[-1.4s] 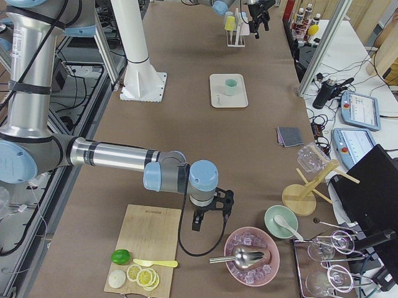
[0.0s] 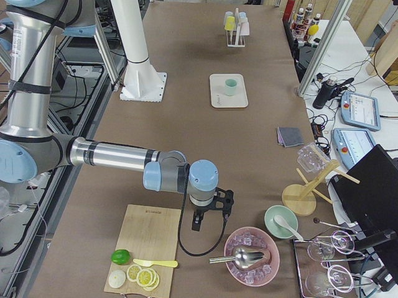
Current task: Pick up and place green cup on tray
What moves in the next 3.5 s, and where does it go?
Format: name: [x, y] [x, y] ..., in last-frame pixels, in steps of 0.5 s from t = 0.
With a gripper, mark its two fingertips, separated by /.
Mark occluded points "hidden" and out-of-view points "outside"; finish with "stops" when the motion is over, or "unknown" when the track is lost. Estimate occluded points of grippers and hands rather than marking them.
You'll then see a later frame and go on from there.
robot's left gripper: outside outside stops

